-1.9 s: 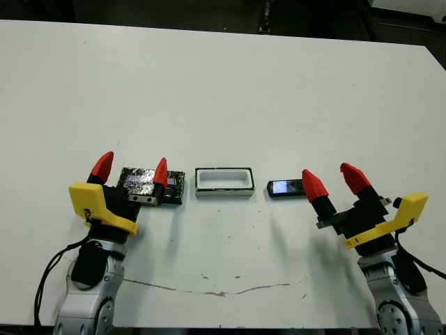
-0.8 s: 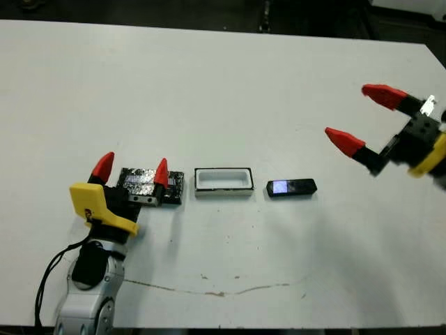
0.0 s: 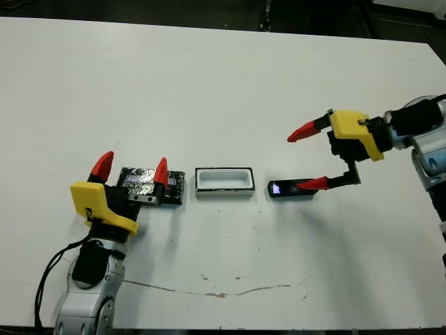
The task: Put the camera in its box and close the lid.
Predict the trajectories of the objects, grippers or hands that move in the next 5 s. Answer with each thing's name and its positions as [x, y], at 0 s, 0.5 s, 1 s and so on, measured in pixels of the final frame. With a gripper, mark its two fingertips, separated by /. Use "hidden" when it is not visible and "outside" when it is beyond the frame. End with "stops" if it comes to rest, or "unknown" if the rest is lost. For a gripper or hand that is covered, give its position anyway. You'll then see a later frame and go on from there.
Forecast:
small black camera: [292, 188] [292, 188] [292, 188] [291, 185] [291, 180] [287, 145] [264, 147] [236, 159] [220, 168] [224, 172] [227, 174]
right gripper: [296, 186]/[287, 140] [293, 197]/[282, 154] [287, 202]/[278, 167] [279, 195]/[276, 174] [279, 189]/[276, 172] [273, 150]/[277, 134] [249, 151]/[253, 135] [222, 164]/[223, 148] [206, 175]/[207, 158] [210, 180]/[210, 164] [214, 183]/[214, 167]

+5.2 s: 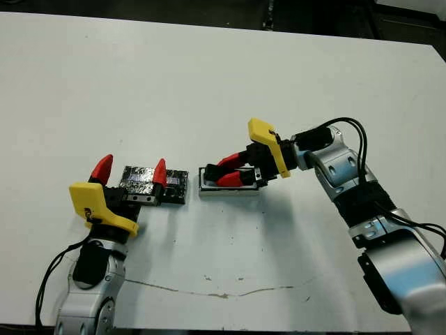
left gripper: [111, 155]/[164, 158] [112, 156]/[164, 160] [110, 156]/[162, 160] [108, 133]/[160, 149] [120, 105]/[161, 144] [152, 118]/[163, 166] [176, 133]/[164, 187] [172, 155]/[159, 202] [167, 165]/[155, 206] [160, 166]/[151, 204] [153, 168]/[147, 201]
right gripper: [215, 183]/[216, 167] [235, 184]/[233, 161] [247, 161]/[255, 126] [281, 149]/[303, 125] [307, 169]/[325, 165] [309, 171]/[320, 168] [311, 173]/[315, 171] [309, 174]/[313, 172] [308, 175]/[312, 173] stops

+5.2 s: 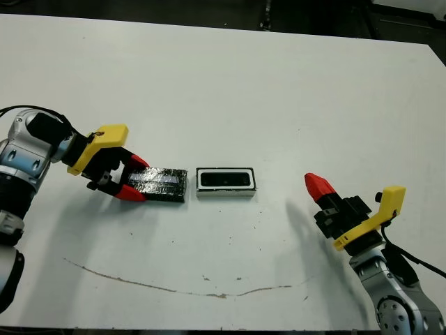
glossy black box lid: [153, 184] [157, 160] [168, 157] [185, 165] [198, 166] [206, 168] [211, 172] [218, 173] [225, 176] [232, 178] [235, 179]
left gripper: [150, 168]/[146, 200] [149, 149]/[152, 177] [158, 147]/[164, 174] [176, 155]/[182, 182] [188, 156]/[194, 183] [196, 158]/[203, 185] [201, 162]/[207, 189] [208, 163]/[216, 191] [218, 164]/[225, 195] [227, 165]/[234, 197] [230, 165]/[237, 197]

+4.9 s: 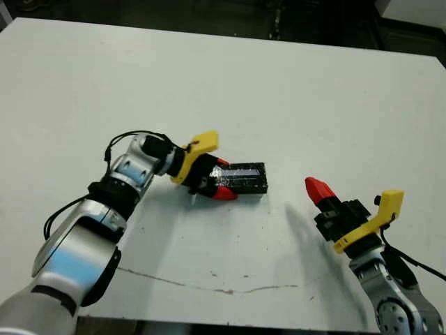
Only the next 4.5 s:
glossy black box lid: [236, 179] [231, 180] [227, 181] stops
left gripper: [231, 165]/[238, 197] [227, 164]/[233, 199] [223, 163]/[227, 202] [177, 155]/[187, 192] [164, 131]/[183, 158] [180, 114]/[201, 128] [233, 143]/[239, 148] [239, 168]/[242, 171] [213, 154]/[216, 156] [156, 122]/[159, 124]
right gripper: [306, 179]/[309, 177] [306, 179]/[310, 177] [307, 179]/[310, 177] [307, 178]/[311, 176] [307, 176]/[310, 174] [307, 174]/[310, 172] [310, 174]/[313, 172] [310, 175]/[314, 173] [310, 175]/[313, 173] [317, 166]/[321, 164]

